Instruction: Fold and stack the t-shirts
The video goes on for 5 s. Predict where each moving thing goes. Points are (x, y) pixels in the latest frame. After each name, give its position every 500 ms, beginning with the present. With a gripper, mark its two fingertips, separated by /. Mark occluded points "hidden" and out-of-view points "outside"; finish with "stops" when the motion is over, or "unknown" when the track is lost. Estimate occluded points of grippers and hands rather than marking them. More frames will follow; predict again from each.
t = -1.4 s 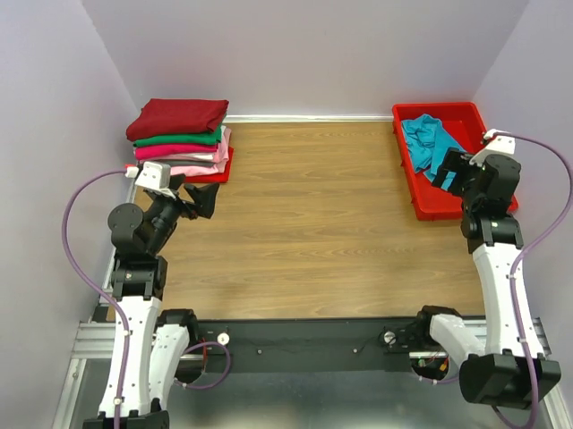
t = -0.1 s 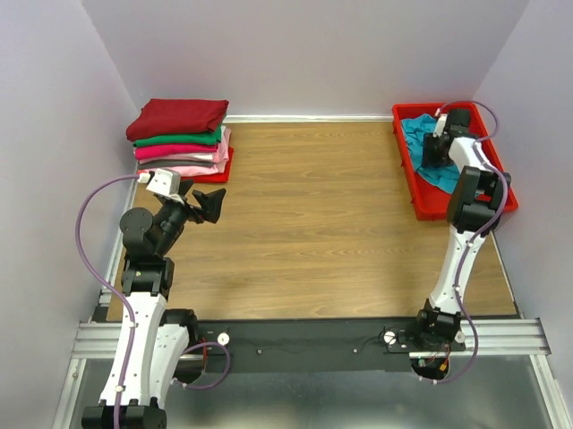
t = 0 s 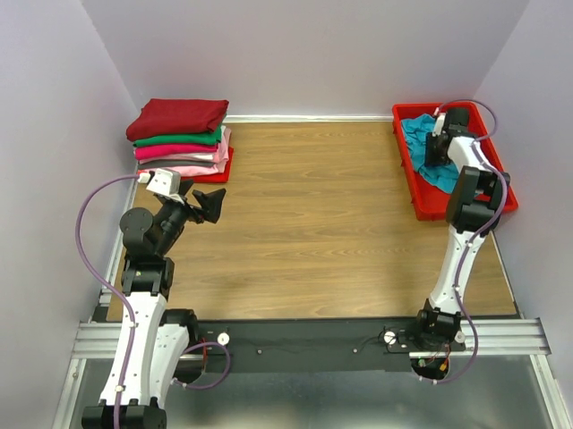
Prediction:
turquoise t-shirt: (436, 154) (421, 135) (407, 116) (375, 144) (331, 202) (311, 229) (313, 223) (326, 192) (350, 172) (335, 209) (331, 218)
robot's left gripper: (194, 179)/(224, 187) (194, 179)/(224, 187) (196, 179)/(226, 188) (198, 178)/(227, 188) (230, 191)/(249, 197) (288, 244)/(309, 248) (303, 234)/(303, 234) (262, 183)/(262, 183) (278, 209)/(278, 209) (300, 257)/(312, 283) (267, 188)/(296, 205)
robot's right gripper: (426, 164)/(434, 164) (449, 133)/(449, 133) (452, 62)/(452, 62) (346, 134)/(346, 133) (340, 216)/(354, 198) (340, 248)/(350, 232) (350, 237)/(350, 237) (375, 160)/(375, 160) (397, 98)/(397, 98) (324, 131)/(324, 131) (328, 138)/(328, 138)

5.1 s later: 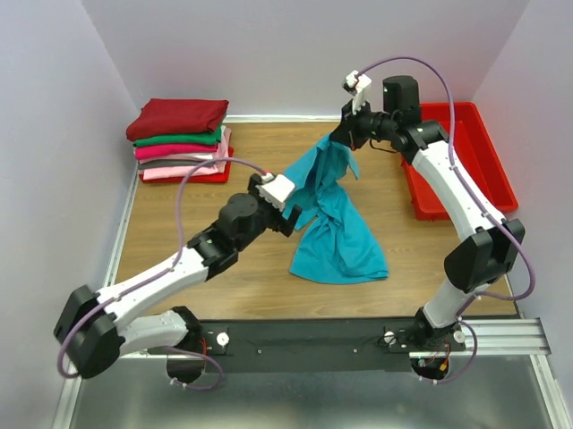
turquoise t-shirt: (331, 217) (339, 215) (347, 212) (350, 211) (351, 211) (365, 189) (298, 240) (282, 256) (279, 261) (291, 253) (316, 231)
robot's left gripper: (274, 189)/(302, 209) (294, 188)/(300, 194) (305, 174)/(311, 180) (319, 211)/(343, 231) (320, 199)/(320, 199) (358, 239)/(358, 239) (260, 264)/(260, 263) (228, 257)/(240, 249) (246, 290)/(257, 288) (222, 294)/(231, 287) (235, 307)/(249, 302)
robot's right gripper: (329, 137)/(329, 137) (334, 141)/(334, 141) (365, 122)/(365, 122) (364, 122)/(364, 122) (373, 121)/(373, 121) (383, 62)/(383, 62) (238, 162)/(250, 147) (311, 164)/(331, 145) (329, 239)/(338, 223) (333, 212)/(333, 212) (339, 153)/(362, 141)

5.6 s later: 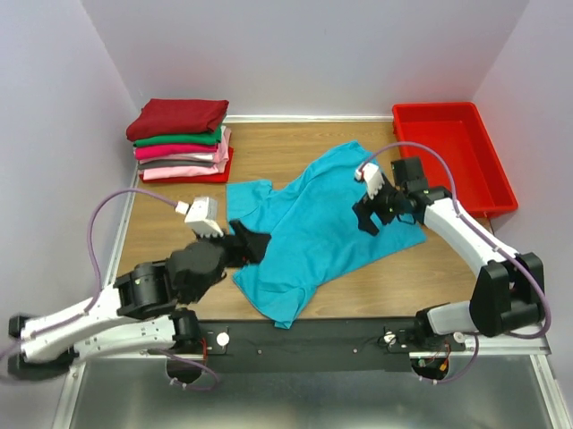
turquoise t-shirt: (315, 230) (315, 230) (311, 230) (306, 230) (292, 232) (292, 232) (294, 242) (297, 248) stops
robot's left gripper: (244, 235)/(270, 233) (206, 196)/(218, 191) (218, 217)/(230, 212) (230, 218)/(230, 218) (203, 209)/(203, 209) (202, 203)/(202, 203) (197, 200)/(197, 200) (192, 199)/(206, 196) (176, 197)/(202, 191) (180, 195)/(205, 190) (181, 194)/(206, 190)
robot's right gripper: (359, 227)/(375, 206) (369, 236)/(386, 215) (383, 251)/(399, 235) (385, 254)/(400, 238) (389, 259)/(398, 239) (385, 249)/(386, 236) (407, 267)/(407, 267) (398, 256)/(403, 232) (350, 168)/(359, 163) (349, 168)/(356, 165) (352, 163)/(352, 163)

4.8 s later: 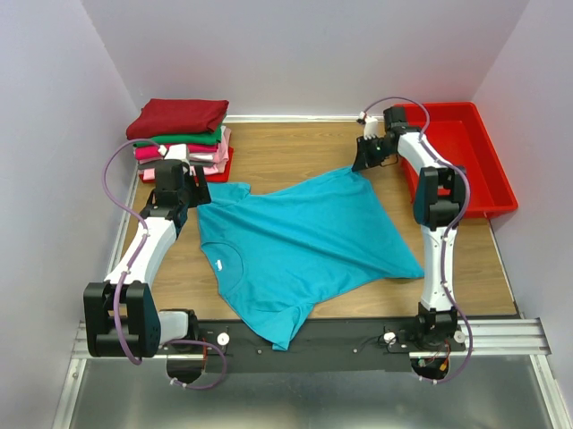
turquoise t-shirt: (298, 248) (301, 244) (302, 243) (302, 245) (303, 247) (304, 249) (304, 249) (304, 249) (300, 243) (294, 234) (287, 225)
robot's left gripper: (180, 194)/(205, 190) (182, 195)/(206, 190) (182, 192)/(200, 188) (203, 194)/(213, 192) (221, 221)/(222, 221) (199, 201)/(211, 197) (198, 198)/(208, 195) (201, 195)/(205, 194) (204, 196)/(209, 194) (213, 193)/(213, 193) (196, 143)/(196, 143)
robot's right gripper: (351, 169)/(353, 168) (353, 152)/(353, 152) (353, 155)/(353, 155) (355, 168)/(355, 168) (358, 175)/(358, 175) (359, 177)/(359, 177) (358, 177)/(358, 177) (358, 177)/(358, 177) (358, 177)/(358, 177) (358, 177)/(358, 177) (366, 146)/(366, 146)

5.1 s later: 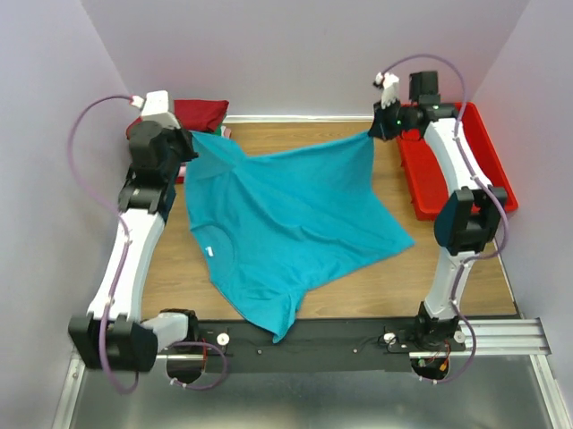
turquoise t-shirt: (286, 223) (273, 131) (275, 156) (295, 239) (295, 237) (291, 225) (291, 225) (291, 227) (293, 230) (296, 233) (296, 234)
robot's left gripper: (189, 133)/(189, 133) (107, 97)/(107, 97) (61, 102)/(61, 102) (191, 143)/(191, 143) (206, 154)/(206, 154) (203, 141)/(203, 141) (202, 151)/(202, 151) (197, 155)/(197, 155) (209, 175)/(209, 175) (221, 179)/(221, 179) (223, 184)/(223, 184)
robot's right gripper: (369, 132)/(369, 132) (431, 38)/(431, 38) (476, 23)/(476, 23) (378, 127)/(378, 127) (348, 159)/(348, 159) (350, 143)/(350, 143) (358, 143)/(358, 143) (364, 148)/(364, 148) stops

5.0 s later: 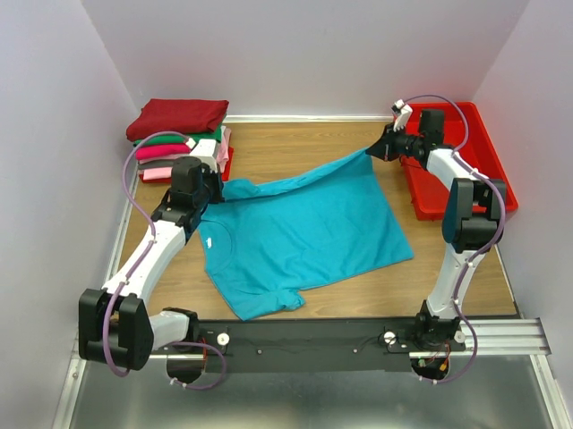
robot's left gripper: (223, 184)/(223, 184) (223, 189)/(223, 189) (225, 195)/(225, 195) (227, 199)/(227, 199) (238, 212)/(238, 212) (231, 219)/(248, 220) (237, 209)/(255, 209) (253, 212)/(266, 212) (268, 218)/(282, 220) (236, 182)/(263, 186) (188, 207)/(212, 205)
robot's right gripper: (367, 151)/(367, 151) (368, 164)/(368, 164) (370, 165)/(370, 165) (371, 166)/(371, 166) (375, 161)/(391, 154) (374, 175)/(391, 167) (374, 207)/(387, 195) (372, 224)/(384, 213) (372, 225)/(384, 214) (339, 282)/(330, 261) (282, 317)/(272, 302)

